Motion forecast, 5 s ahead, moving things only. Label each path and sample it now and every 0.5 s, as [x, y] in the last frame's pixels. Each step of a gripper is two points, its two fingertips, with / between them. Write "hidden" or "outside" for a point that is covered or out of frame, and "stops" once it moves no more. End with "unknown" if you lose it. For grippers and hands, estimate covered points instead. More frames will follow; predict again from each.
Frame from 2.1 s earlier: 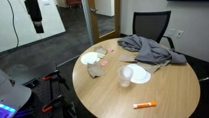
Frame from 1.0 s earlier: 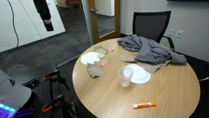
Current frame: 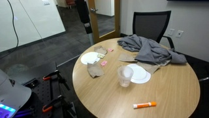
gripper: [91, 33]/[89, 27] [106, 39]/[104, 31] [120, 53]/[117, 41] [126, 70]/[123, 56] [128, 84]/[124, 68] [132, 97]/[128, 80] [136, 105]/[130, 86] [137, 106]/[132, 87] [138, 102]/[132, 85] [142, 105]/[136, 88] [149, 111]/[141, 94]

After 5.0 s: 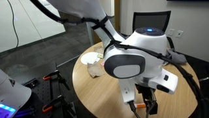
orange marker: [145, 105] [145, 105] [145, 105] [145, 105] [146, 102] [146, 83] [136, 64] [124, 51] [116, 45] [114, 44] [116, 44]
gripper: [149, 111]/[141, 94] [151, 116]/[142, 98] [151, 116]/[143, 100] [148, 112]/[146, 106] [148, 107]/[146, 103] [151, 85]/[148, 83] [138, 66]/[136, 64] [127, 50]/[125, 49] [117, 45]/[115, 44] [116, 45]/[114, 44] [118, 45]/[116, 45]

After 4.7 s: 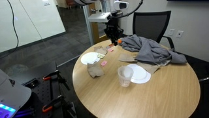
orange marker: [114, 44] [118, 44] [125, 41] [127, 39] [127, 38] [126, 42] [128, 50] [128, 57] [129, 65] [129, 71] [129, 76]
gripper: [116, 45]/[114, 44] [121, 45]/[119, 45] [127, 41]/[126, 41] [130, 38]/[130, 38] [127, 39]/[129, 39] [125, 42]/[128, 42] [127, 52]/[130, 51] [128, 60]/[131, 60] [129, 67]/[131, 66] [129, 70]/[132, 70] [126, 69]/[135, 66]

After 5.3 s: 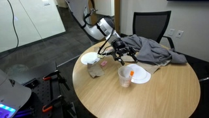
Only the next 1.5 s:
gripper: [124, 65]/[135, 61] [122, 50]/[135, 46] [119, 31]/[135, 29] [119, 19]/[137, 18]

